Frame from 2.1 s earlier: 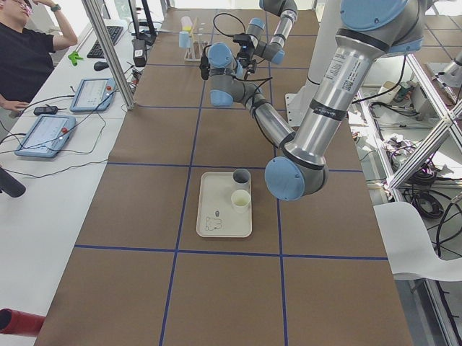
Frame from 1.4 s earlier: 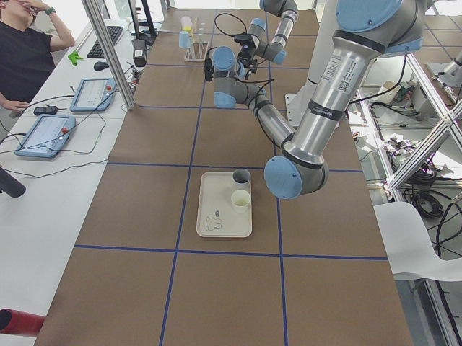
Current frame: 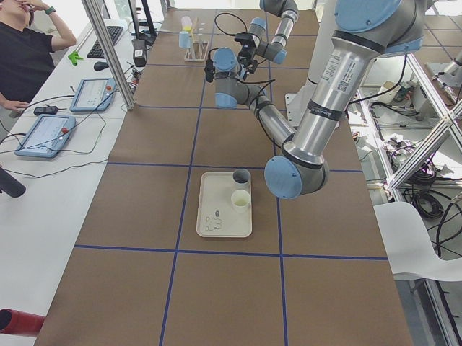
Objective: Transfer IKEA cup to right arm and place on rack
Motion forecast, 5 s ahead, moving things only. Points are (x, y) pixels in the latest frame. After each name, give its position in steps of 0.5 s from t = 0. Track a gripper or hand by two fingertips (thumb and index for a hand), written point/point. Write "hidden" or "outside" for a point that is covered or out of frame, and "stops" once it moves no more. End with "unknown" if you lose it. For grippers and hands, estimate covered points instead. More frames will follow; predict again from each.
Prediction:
light blue cup: (240, 70) (240, 70) (240, 71) (230, 64) (216, 56) (207, 44) (205, 28) (204, 23) (204, 21) (202, 24) (200, 28)
hand on the right: (29, 9)/(18, 2) (30, 8)/(21, 2) (31, 7)/(24, 1) stops
robot's left gripper: (236, 79)/(236, 78) (236, 79)/(236, 78) (234, 84)/(235, 70) (221, 96)/(222, 77) (204, 119)/(208, 103) (184, 152)/(194, 137) (187, 164)/(198, 146) stops
robot's right gripper: (243, 79)/(231, 77) (243, 79)/(232, 78) (243, 80)/(232, 78) (235, 82)/(224, 79) (220, 72)/(209, 68) (207, 42)/(196, 37) (204, 20)/(195, 19) (208, 15)/(199, 17) (207, 12)/(199, 14) (206, 18)/(198, 20) (203, 20)/(195, 22)

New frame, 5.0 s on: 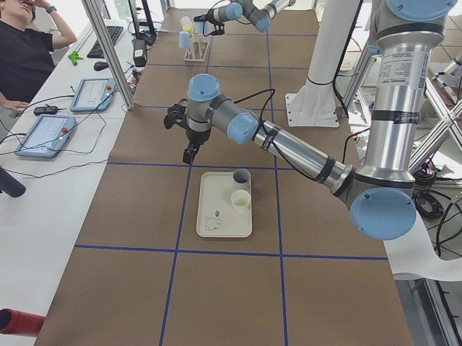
light blue cup: (200, 27) (198, 30) (198, 32) (199, 34) (199, 36) (200, 37) stops
robot's left gripper: (190, 163)/(200, 145) (190, 163)/(200, 145) (190, 163)/(200, 145) (190, 164)/(200, 146) (190, 164)/(200, 146) (190, 165)/(200, 147) (190, 165)/(200, 147) (190, 166)/(200, 148) (188, 169)/(198, 151) (188, 181)/(199, 164) (205, 195)/(212, 175)
robot's right gripper: (203, 20)/(195, 21) (200, 22)/(193, 23) (201, 23)/(193, 24) (201, 25)/(193, 26) (202, 27)/(194, 29) (202, 28)/(194, 30) (203, 28)/(194, 31) (200, 29)/(191, 31) (199, 33)/(189, 31) (205, 47)/(194, 39) (212, 58)/(201, 48)

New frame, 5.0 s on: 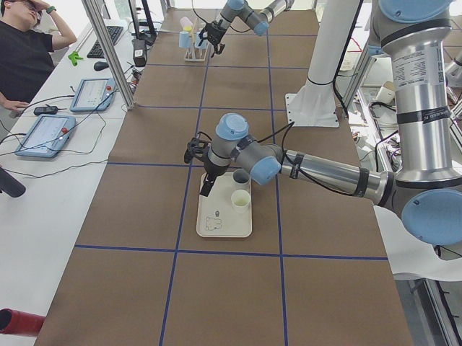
robot's left gripper: (203, 194)/(211, 174) (225, 207)/(230, 186) (236, 213)/(240, 192) (233, 215)/(236, 195) (232, 214)/(235, 195) (235, 209)/(237, 198) (236, 209)/(237, 202) (236, 207)/(236, 205) (228, 207)/(228, 206) (214, 177)/(214, 176) (206, 120)/(206, 119)
robot's right gripper: (212, 58)/(200, 48) (219, 63)/(208, 55) (222, 66)/(211, 58) (222, 67)/(211, 58) (222, 67)/(211, 58) (222, 67)/(211, 58) (222, 67)/(211, 59) (223, 67)/(212, 59) (224, 69)/(213, 61) (228, 73)/(215, 66) (231, 79)/(217, 73)

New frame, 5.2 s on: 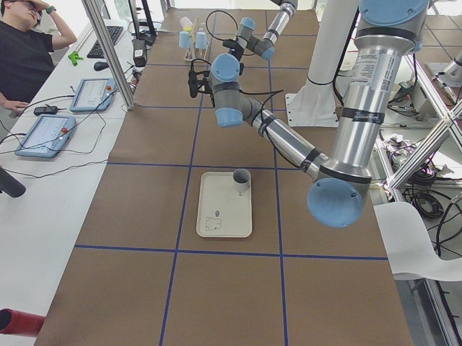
hand on the right: (34, 7)/(25, 1) (34, 7)/(25, 1) (34, 7)/(25, 1) (29, 8)/(23, 1) (25, 10)/(21, 3) (22, 15)/(17, 6) (20, 16)/(15, 6) (19, 16)/(14, 4) (19, 16)/(14, 5) (19, 18)/(14, 8) (19, 20)/(14, 12)
robot's left gripper: (212, 98)/(212, 97) (226, 73)/(226, 72) (231, 72)/(231, 71) (234, 76)/(234, 75) (235, 77)/(235, 76) (236, 78)/(235, 78) stops
robot's right gripper: (232, 81)/(218, 77) (234, 80)/(220, 76) (237, 81)/(222, 78) (241, 82)/(226, 79) (244, 81)/(228, 78) (244, 81)/(228, 77) stops

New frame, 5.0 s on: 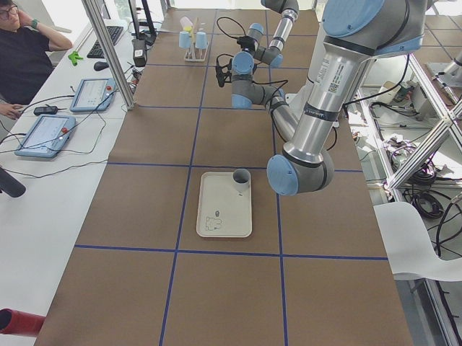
cream cup: hidden hidden hidden hidden (204, 48) (203, 32) (203, 21) (203, 20) (203, 21) stops
robot's left gripper: (237, 81)/(237, 80) (235, 85)/(233, 73) (227, 101)/(226, 83) (222, 117)/(224, 100) (209, 138)/(215, 122) (200, 154)/(210, 138) (199, 159)/(209, 143) stops
robot's right gripper: (243, 81)/(232, 78) (243, 81)/(232, 79) (236, 82)/(225, 78) (221, 78)/(212, 73) (209, 59)/(201, 52) (204, 33)/(197, 28) (204, 17)/(198, 16) (206, 10)/(201, 11) (206, 11)/(200, 13) (204, 15)/(198, 17) (203, 17)/(197, 20)

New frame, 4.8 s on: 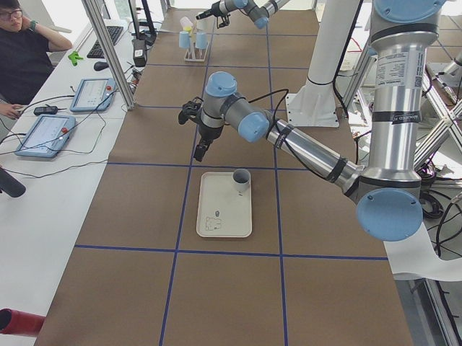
cream cup: (202, 24) (202, 25) (202, 27) (202, 28) (202, 30) stops
robot's right gripper: (203, 17)/(197, 19) (203, 18)/(198, 21) (203, 19)/(198, 22) (204, 20)/(199, 23) (203, 22)/(198, 25) (202, 23)/(198, 27) (202, 24)/(198, 27) stops

